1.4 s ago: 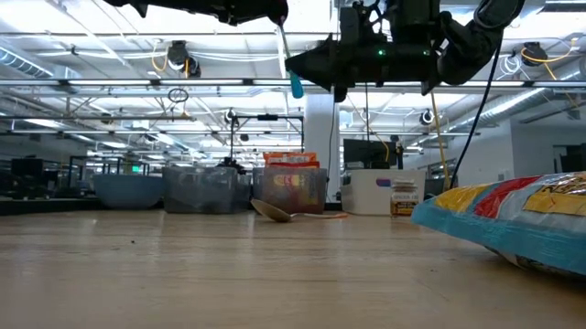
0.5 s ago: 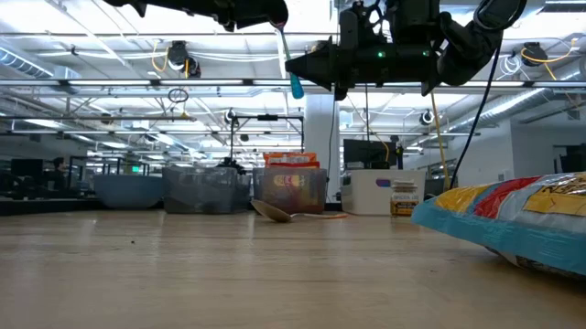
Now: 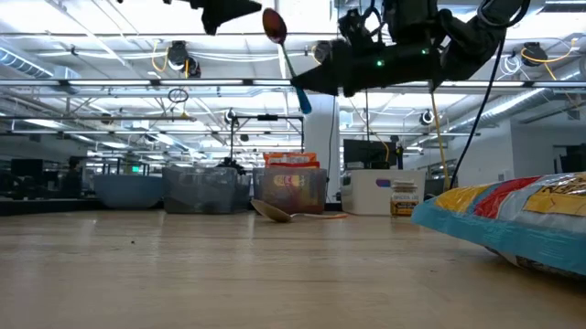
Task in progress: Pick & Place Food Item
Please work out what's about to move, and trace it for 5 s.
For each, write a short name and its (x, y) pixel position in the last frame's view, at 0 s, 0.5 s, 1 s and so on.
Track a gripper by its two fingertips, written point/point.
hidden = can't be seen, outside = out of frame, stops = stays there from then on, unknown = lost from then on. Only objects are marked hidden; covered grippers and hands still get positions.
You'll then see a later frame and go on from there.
spoon with teal handle: (287, 58) (288, 47) (289, 35) (291, 22) (294, 12) (294, 7) (294, 5) (293, 4) hidden hidden (248, 102)
robot's left gripper: (261, 5)/outside (256, 43)/(263, 14) (269, 32)/outside (273, 5)/outside outside outside outside outside outside (267, 23)/(267, 22) (231, 102)/(232, 102)
robot's right gripper: (292, 83)/(292, 83) (305, 75)/(305, 75) (311, 55)/(311, 55) (310, 41)/(310, 41) (307, 37)/(308, 37) (306, 36)/(306, 36) (307, 37)/(307, 37) (304, 39)/(306, 32) (300, 27)/(308, 7) outside outside

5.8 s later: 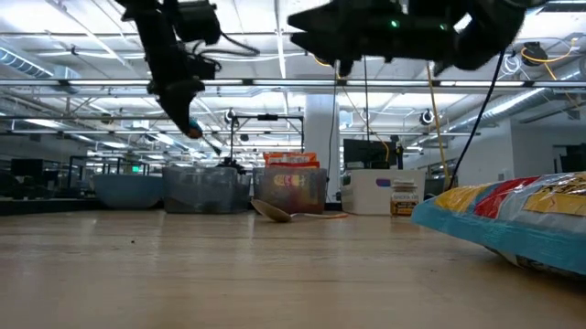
spoon with teal handle: (205, 139) (208, 158) (211, 169) (214, 176) (217, 183) (213, 188) (210, 190) hidden hidden hidden hidden
robot's left gripper: (188, 132)/(188, 132) (191, 152)/(191, 152) (193, 166)/(193, 166) (198, 168)/(198, 168) (201, 169)/(201, 169) (196, 182)/(196, 182) (196, 182)/(196, 182) (201, 168)/(201, 171) (236, 89)/(239, 84) (247, 59)/(246, 46) outside
robot's right gripper: (288, 22)/(291, 37) (334, 62)/(337, 76) (336, 64)/(338, 79) (336, 64)/(338, 79) (336, 65)/(338, 79) (336, 65)/(338, 79) (336, 65)/(338, 79) (336, 65)/(338, 79) (336, 65)/(338, 79) (335, 72)/(337, 86) (334, 101)/(337, 117)

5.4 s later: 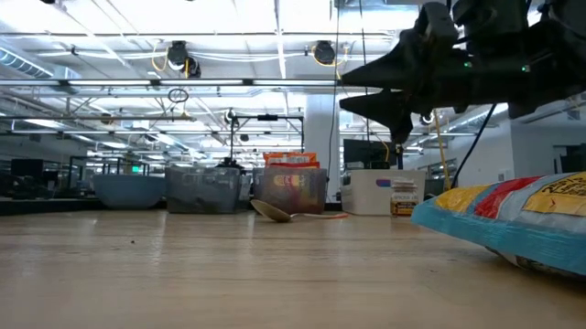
robot's left gripper: outside outside outside (235, 30)/(230, 8) (233, 40)/(227, 22) (233, 45)/(227, 28) (236, 50)/(232, 33) (240, 60)/(238, 45) stops
robot's right gripper: (341, 82)/(340, 104) (347, 85)/(344, 107) (347, 86)/(343, 106) (326, 55)/(325, 72) (342, 107)/(340, 112) (425, 103)/(416, 107) (417, 156)/(423, 157) (405, 162)/(413, 166) (404, 186)/(415, 187) (395, 203)/(407, 203) (390, 211)/(404, 211)

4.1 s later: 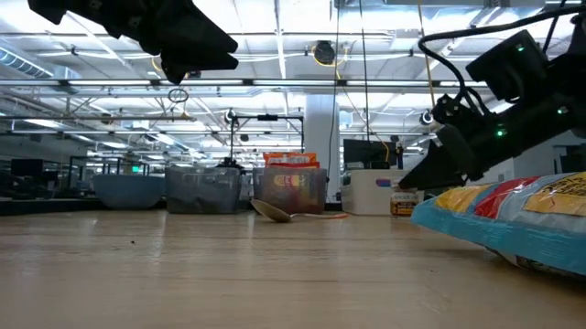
small spice jar: (404, 198) (404, 198) (404, 198) (404, 198) (396, 193) (357, 165) (318, 138) (298, 116) (285, 98) (288, 92) (290, 87)
robot's left gripper: (239, 63)/(237, 47) (239, 63)/(237, 47) (239, 63)/(237, 47) (239, 63)/(237, 47) (239, 63)/(237, 47) (239, 63)/(238, 48) (243, 81)/(246, 68) (257, 81)/(258, 66) (268, 77)/(267, 43) (286, 88)/(288, 55) (309, 85)/(317, 58)
robot's right gripper: (400, 186)/(411, 188) (393, 203)/(405, 203) (390, 210)/(403, 210) (392, 211)/(402, 211) (392, 212)/(401, 212) (380, 201)/(386, 204) (308, 151)/(308, 161) (274, 105)/(273, 118) (272, 99)/(271, 111) (276, 85)/(274, 98) (276, 90)/(275, 102)

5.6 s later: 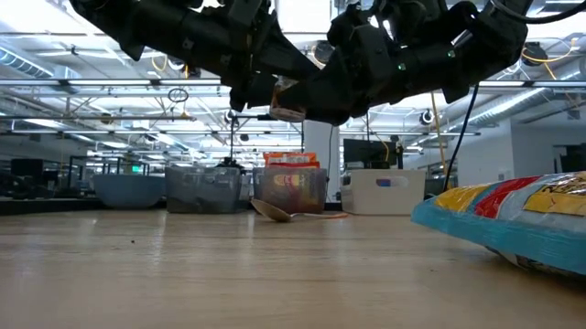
robot's left gripper: (305, 104)/(314, 79) (301, 106)/(311, 91) (297, 101)/(309, 90) (296, 100)/(308, 92) (297, 99)/(307, 91) (293, 78)/(303, 70) (292, 79)/(301, 71) (293, 75)/(303, 67) (293, 78)/(302, 72) (297, 72)/(306, 66) (294, 77)/(303, 72)
robot's right gripper: (276, 101)/(278, 110) (276, 109)/(280, 116) (277, 112)/(282, 119) (277, 110)/(282, 117) (277, 110)/(282, 117) (274, 98)/(279, 108) (273, 91)/(278, 102) (272, 86)/(277, 102) (273, 88)/(278, 105) (273, 85)/(277, 102) (277, 95)/(282, 109)

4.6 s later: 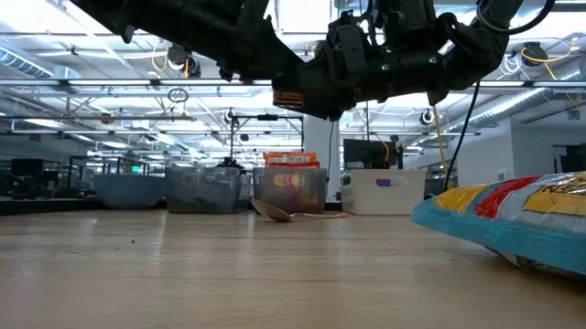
small spice jar: (288, 86) (283, 86) (266, 90) (252, 94) (265, 91) (279, 89) (287, 84) (292, 81) (288, 81) stops
robot's left gripper: (297, 73)/(306, 67) (294, 76)/(303, 72) (275, 72)/(283, 69) (259, 80)/(266, 84) (282, 80)/(286, 90) (294, 77)/(298, 87) (300, 73)/(304, 84) (306, 68)/(311, 78) stops
robot's right gripper: (273, 85)/(277, 103) (280, 96)/(285, 109) (298, 113)/(301, 129) (292, 84)/(297, 115) (287, 73)/(293, 104) (286, 55)/(290, 88) (286, 59)/(292, 91) (286, 63)/(294, 94) stops

